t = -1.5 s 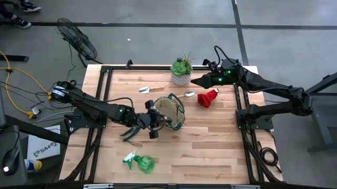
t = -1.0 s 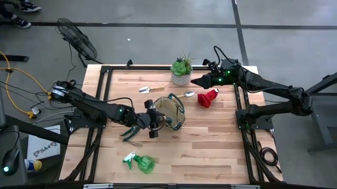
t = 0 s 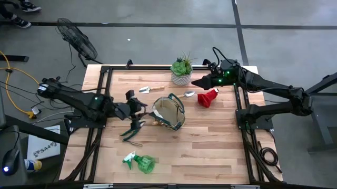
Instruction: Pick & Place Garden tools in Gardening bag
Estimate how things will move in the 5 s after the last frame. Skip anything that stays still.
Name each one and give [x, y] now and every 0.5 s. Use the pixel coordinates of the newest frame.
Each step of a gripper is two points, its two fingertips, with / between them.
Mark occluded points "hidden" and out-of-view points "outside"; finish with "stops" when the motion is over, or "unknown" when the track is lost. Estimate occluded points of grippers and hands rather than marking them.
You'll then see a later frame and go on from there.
canvas gardening bag with green trim: [168, 112] [168, 112] [168, 112] [168, 112] [168, 112] [168, 112] [168, 112] [168, 112] [171, 112] [178, 116] [186, 122]
robot's left gripper: [147, 107]/[148, 113] [147, 122]/[147, 122] [156, 123]/[156, 123] [155, 122]/[156, 122] [157, 121]/[158, 129] [148, 110]/[150, 119] [146, 104]/[148, 113] [146, 104]/[148, 113] [147, 106]/[149, 115] [148, 108]/[150, 117] [150, 108]/[152, 118]
robot's right gripper: [191, 83]/[194, 82] [192, 83]/[194, 82] [192, 83]/[195, 82] [191, 96]/[192, 92] [189, 110]/[194, 108] [183, 116]/[188, 115] [181, 118]/[187, 118] [182, 117]/[185, 117] [186, 118]/[186, 118] [191, 121]/[191, 121] [198, 113]/[198, 113]

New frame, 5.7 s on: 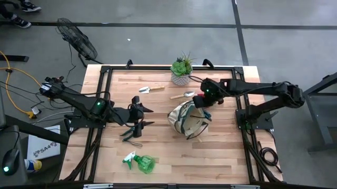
canvas gardening bag with green trim: [189, 120] [186, 114] [184, 110] [183, 109] [183, 109] [182, 108] [181, 109] [183, 117] [182, 117] [184, 109] [184, 103]
robot's left gripper: [153, 112]/[154, 122] [163, 111]/[164, 122] [175, 111]/[177, 121] [173, 110]/[176, 118] [174, 107]/[177, 115] [168, 109]/[170, 114] [168, 114]/[168, 114] [167, 113]/[167, 113] [166, 105]/[166, 105] [169, 100]/[169, 100] [171, 93]/[171, 93]
robot's right gripper: [198, 106]/[198, 106] [196, 101]/[196, 101] [194, 101]/[194, 101] [194, 100]/[194, 100] [193, 100]/[193, 100] [193, 100]/[193, 100] [193, 102]/[193, 102] [196, 114]/[196, 114] [198, 117]/[198, 117] [198, 109]/[198, 109] [199, 100]/[199, 100]

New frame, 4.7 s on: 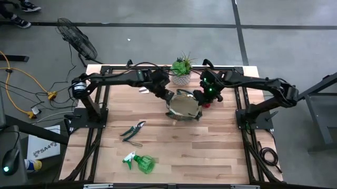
robot's left gripper: [169, 97]/[169, 97] [171, 94]/[171, 94] [169, 94]/[173, 96] [166, 90]/[169, 92] [148, 100]/[151, 104] [138, 121]/[140, 126] [139, 126]/[141, 131] [141, 129]/[141, 135] [136, 135]/[135, 141] [136, 140]/[134, 146] [140, 141]/[137, 147]
robot's right gripper: [198, 105]/[198, 105] [199, 100]/[199, 100] [197, 99]/[201, 99] [199, 96]/[204, 96] [213, 88]/[218, 86] [217, 88]/[221, 84] [219, 102]/[220, 94] [224, 113]/[222, 105] [221, 104]/[222, 96] stops

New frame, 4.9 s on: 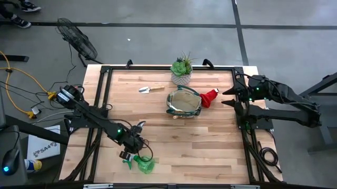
green-handled pruning shears: [133, 131] [133, 131] [133, 131] [133, 130] [135, 130] [138, 118] [144, 106] [151, 102] [156, 101] [162, 99] [162, 94]
robot's left gripper: [139, 143]/[136, 148] [140, 143]/[138, 148] [140, 146]/[140, 147] [141, 144]/[141, 144] [140, 129]/[140, 129] [142, 110]/[142, 110] [144, 92]/[144, 92] [149, 84]/[149, 84] [155, 86]/[155, 86] [160, 84]/[160, 84] [164, 80]/[164, 80]

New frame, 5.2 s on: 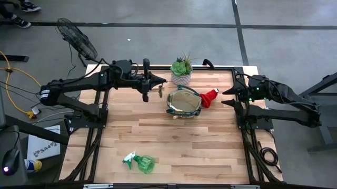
green-handled pruning shears: [161, 92] [164, 93] [167, 94] [169, 94] [169, 94] [169, 95] stops
robot's left gripper: [165, 80]/[165, 80] [170, 81]/[170, 81] [172, 79]/[172, 79] [174, 76]/[174, 76] [173, 73]/[173, 73] [173, 75]/[173, 75] [172, 77]/[172, 77] [169, 81]/[169, 81] [170, 82]/[170, 82] [173, 81]/[173, 81] [173, 78]/[173, 78]

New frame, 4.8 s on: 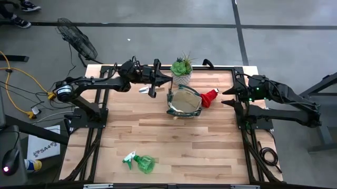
robot's left gripper: [172, 79]/[172, 79] [175, 82]/[175, 82] [176, 79]/[176, 79] [177, 78]/[177, 78] [174, 83]/[174, 83] [170, 76]/[170, 76] [171, 86]/[171, 86] [167, 82]/[168, 84] [158, 79]/[160, 87] [146, 89]/[147, 97] [134, 114]/[132, 122]

